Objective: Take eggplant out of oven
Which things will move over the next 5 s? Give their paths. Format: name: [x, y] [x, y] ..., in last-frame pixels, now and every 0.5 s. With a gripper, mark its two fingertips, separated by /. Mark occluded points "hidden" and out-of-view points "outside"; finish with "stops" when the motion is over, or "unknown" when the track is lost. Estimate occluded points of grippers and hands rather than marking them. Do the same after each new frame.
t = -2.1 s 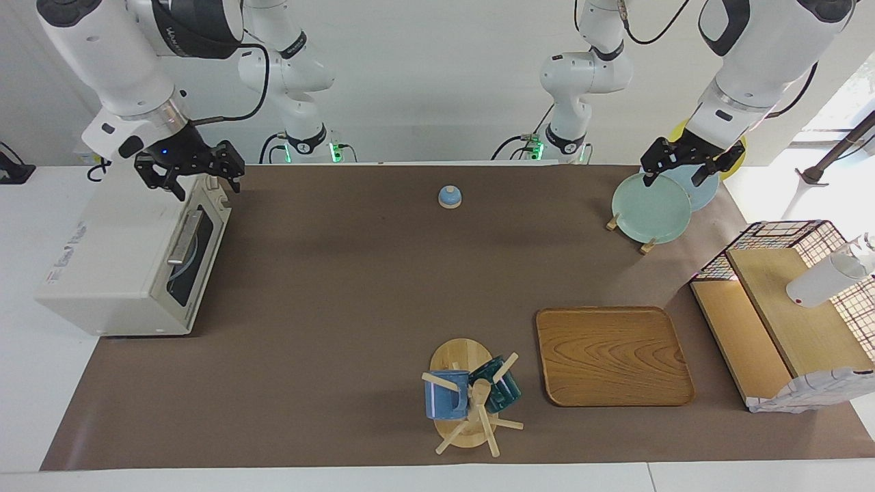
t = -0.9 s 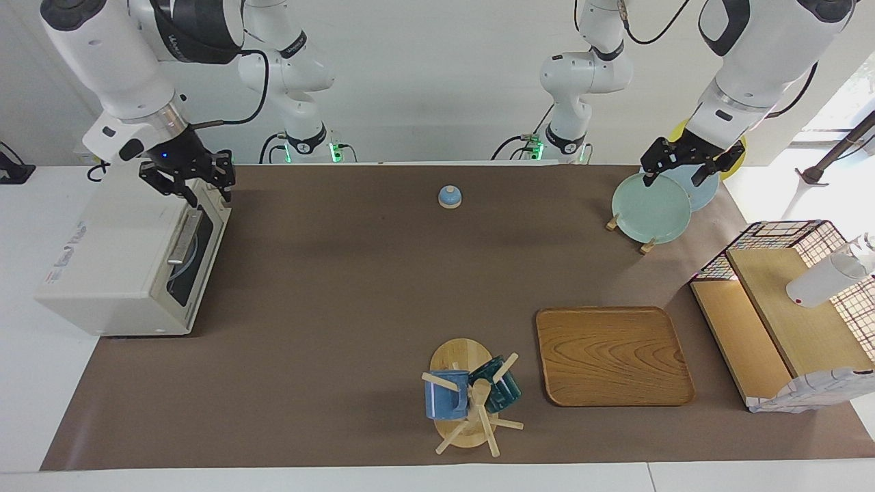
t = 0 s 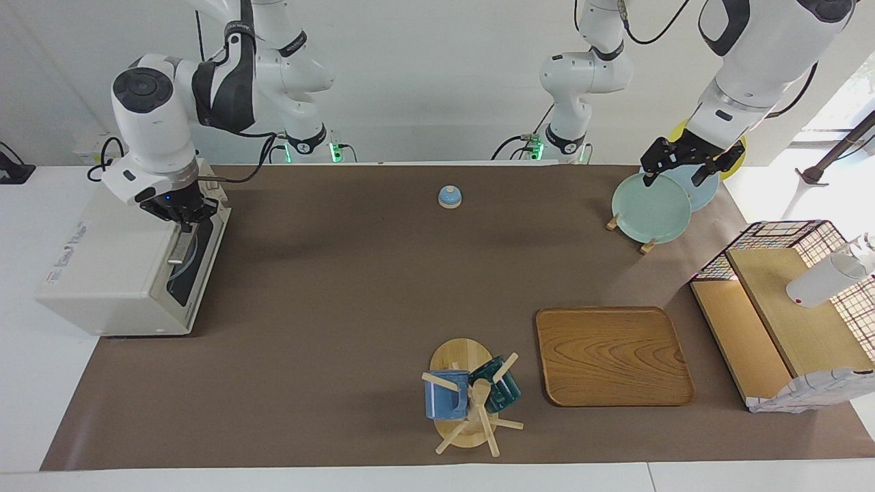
oven door: [193, 258] [194, 258] [209, 261] [231, 270] [238, 275] stops
light blue plate: [172, 258] [172, 258] [175, 256] [184, 256] [193, 257] [198, 257] stops
dark purple eggplant: hidden hidden [176, 249] [189, 247] [203, 248] [207, 250] stops
robot's right gripper: [186, 228]/[187, 228] [186, 233]/[186, 233] [229, 247]/[229, 247] [271, 277]/[271, 277] [280, 279]/[280, 279] [270, 256]/[273, 256] [241, 239]/[259, 240] [231, 246]/[249, 245] [233, 248]/[248, 247] [236, 249]/[247, 248] [239, 247]/[241, 247]

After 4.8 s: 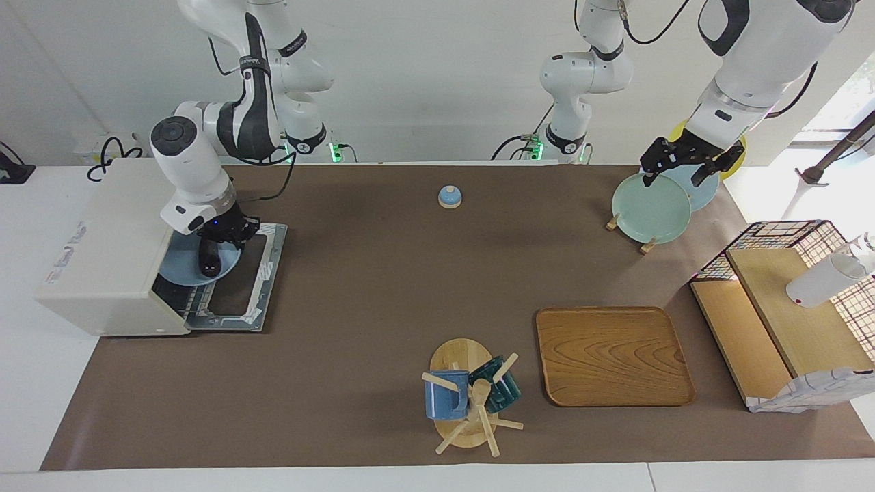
oven door: [239, 276] [239, 276] [239, 276] [239, 276] [239, 276] [239, 276] [239, 276] [239, 276] [239, 276] [231, 272] [208, 261]
light blue plate: [200, 254] [214, 259] [336, 250] [425, 268] [449, 268] [443, 274] stops
dark purple eggplant: [209, 249] [222, 252] [321, 250] [410, 268] [433, 267] [445, 274] stops
robot's left gripper: [650, 183]/[695, 182] [654, 186]/[687, 185] [669, 187]/[670, 187] [658, 186]/[686, 187] [651, 183]/[698, 184] [652, 185]/[698, 186] [576, 210]/[620, 211] [461, 247]/[500, 250] [423, 264]/[459, 268] [421, 270]/[455, 274] [429, 276]/[443, 277]
robot's right gripper: [240, 248]/[242, 248] [261, 248]/[262, 248] [377, 239]/[378, 239] [465, 263]/[466, 263] [484, 265]/[486, 265] [443, 260]/[449, 261] [324, 271]/[324, 271] [288, 271]/[288, 271] [278, 271]/[279, 271] [273, 266]/[273, 266] [230, 245]/[231, 245]

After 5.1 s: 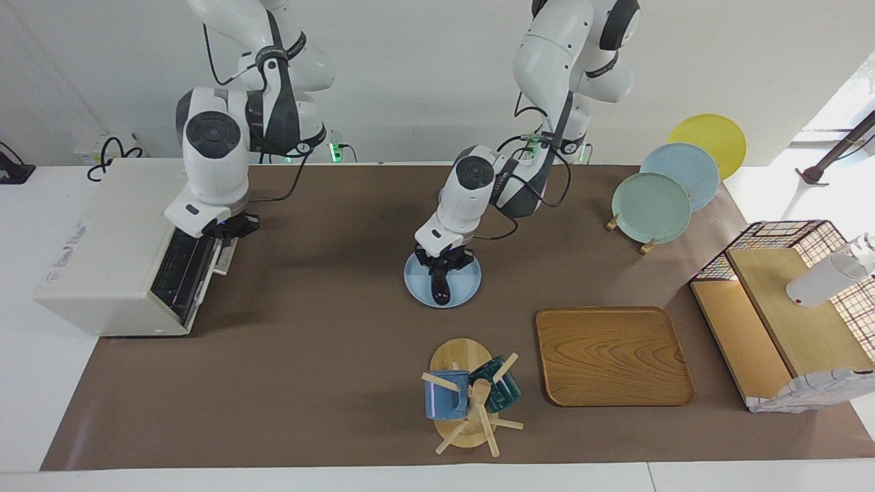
dark purple eggplant: [440, 275] [478, 284] [561, 306] [628, 335] [637, 364] stops
robot's left gripper: [431, 277]/[442, 278] [464, 281]/[476, 281] [545, 298]/[557, 297] [617, 333]/[629, 331] [622, 359]/[633, 358] [615, 358]/[640, 357] [613, 352]/[653, 351] [648, 277]/[692, 275] [661, 179]/[705, 175] [649, 180]/[691, 175] [644, 181]/[686, 177]
robot's right gripper: [219, 241]/[219, 241] [188, 224]/[193, 223] [188, 198]/[221, 194] [188, 195]/[238, 189] [192, 193]/[242, 187] [192, 190]/[243, 186] [184, 189]/[235, 187] stops

